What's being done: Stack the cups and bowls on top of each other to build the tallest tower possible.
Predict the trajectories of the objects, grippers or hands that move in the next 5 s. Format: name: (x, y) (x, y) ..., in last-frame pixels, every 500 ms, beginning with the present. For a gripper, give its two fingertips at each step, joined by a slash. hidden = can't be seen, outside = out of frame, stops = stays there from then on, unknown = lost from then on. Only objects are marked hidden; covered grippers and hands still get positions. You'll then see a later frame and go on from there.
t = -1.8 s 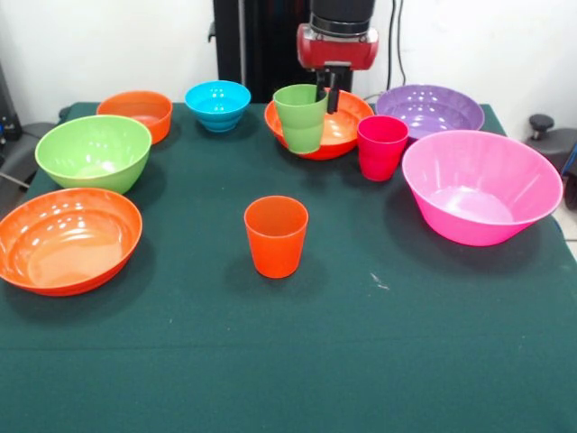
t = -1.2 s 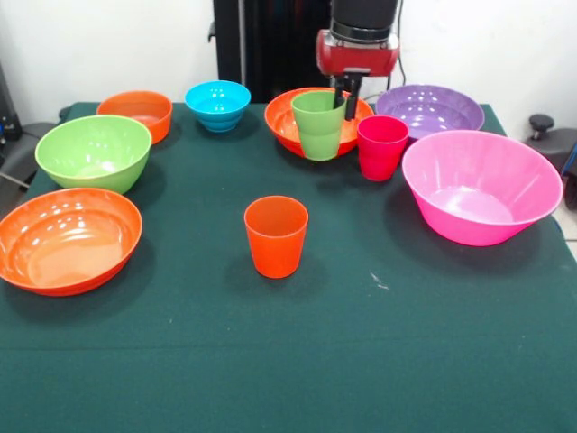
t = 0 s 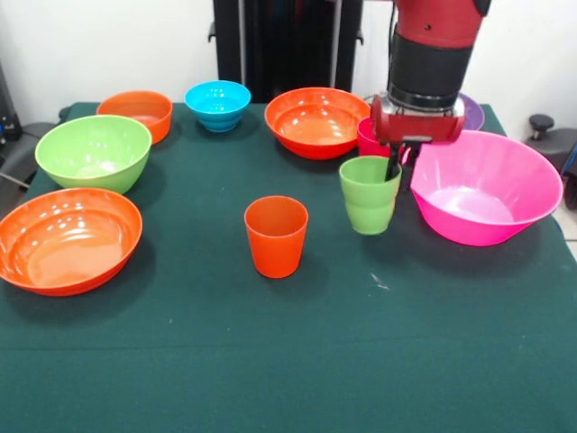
green cup: (371, 194) (334, 210) (298, 227) (288, 227) stops
orange cup: (276, 235) (275, 235) (225, 251) (203, 258) (202, 261) (203, 265) (205, 269) (207, 274) stops
gripper: (395, 196)/(395, 196) (355, 210)/(355, 210) (337, 212)/(314, 209) (348, 215)/(315, 211) (359, 221)/(327, 217) (345, 209)/(310, 204) (328, 190)/(291, 184) (306, 209)/(269, 204) (296, 234)/(259, 230) (295, 246)/(259, 245) (307, 253)/(271, 254)

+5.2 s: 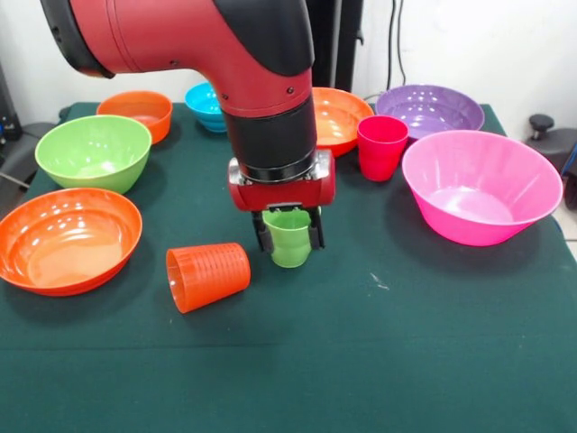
gripper: (313, 251)/(277, 253) (315, 237)/(277, 239) (290, 233)/(250, 236) (248, 233)/(208, 235) (174, 227)/(136, 227) (156, 208)/(122, 209) (203, 188)/(171, 192) (208, 172)/(177, 178) (195, 170)/(164, 177) (212, 174)/(182, 183) (230, 182)/(201, 191)

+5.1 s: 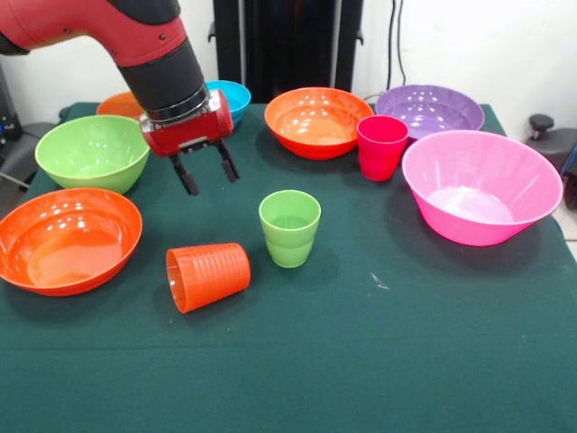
gripper: (232, 183)/(202, 192) (233, 187)/(203, 196) (230, 189)/(200, 199) (222, 192)/(191, 202) (215, 194)/(184, 205) (209, 201)/(177, 213) (209, 212)/(179, 225) (209, 220)/(179, 234) (204, 226)/(173, 240) (194, 231)/(162, 246) (189, 236)/(157, 251)

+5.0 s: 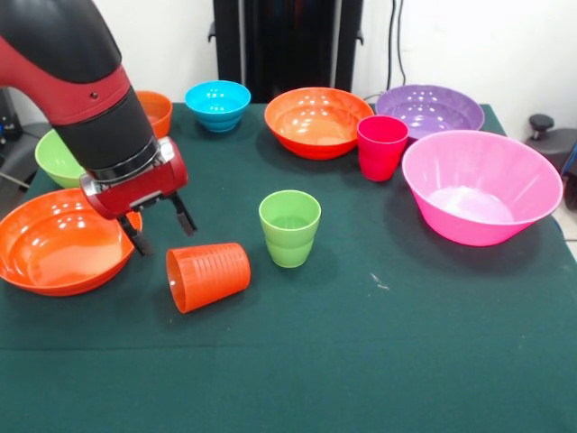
gripper: (189, 237)/(157, 252) (197, 248)/(166, 263) (199, 248)/(167, 264) (201, 248)/(169, 264) (210, 249)/(179, 265) (214, 250)/(183, 266) (215, 250)/(183, 266) (217, 250)/(186, 266) (216, 250)/(185, 266) (216, 252)/(196, 262) (219, 251)/(204, 260)

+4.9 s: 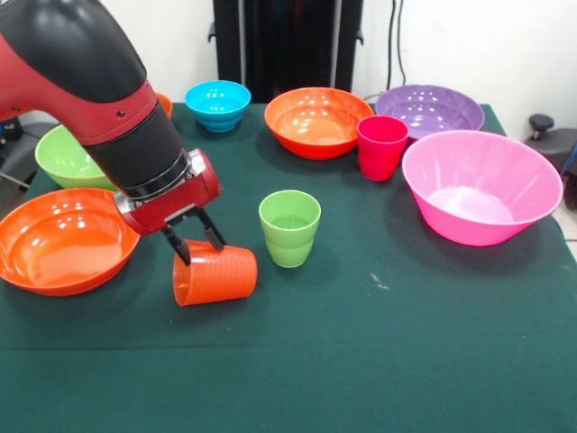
orange cup: (214, 273) (212, 268) (193, 248) (183, 240) (188, 239) (197, 229) (192, 217) (176, 210) (184, 206) (197, 201) (199, 194)
gripper: (217, 251)/(202, 260) (221, 249)/(209, 256) (214, 224)/(214, 224) (204, 216)/(204, 216) (212, 218)/(212, 218) (229, 205)/(229, 205) (225, 193)/(225, 193) (205, 190)/(205, 190) (214, 187)/(214, 187) (227, 181)/(227, 181) (228, 175)/(228, 175)

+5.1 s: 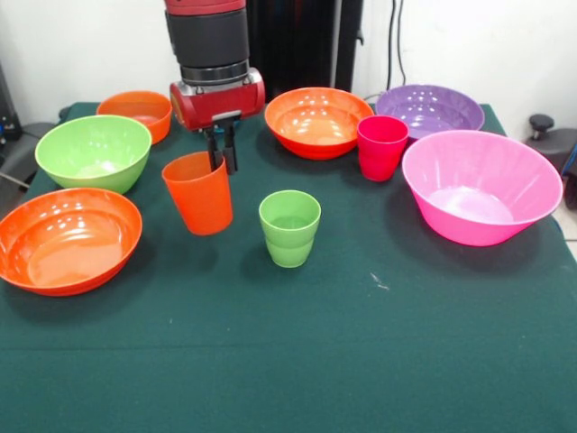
orange cup: (198, 193) (205, 187) (214, 187) (216, 189) (220, 190) (229, 193) (236, 196) (236, 197) (241, 200) (246, 205) (245, 205)
gripper: (228, 174)/(228, 174) (233, 169)/(233, 169) (243, 169)/(243, 169) (245, 169)/(245, 169) (248, 172)/(248, 172) (256, 175)/(256, 175) (264, 178)/(264, 178) (263, 179)/(263, 179) (265, 179)/(265, 179) (280, 175)/(252, 184) (281, 175)/(253, 184)

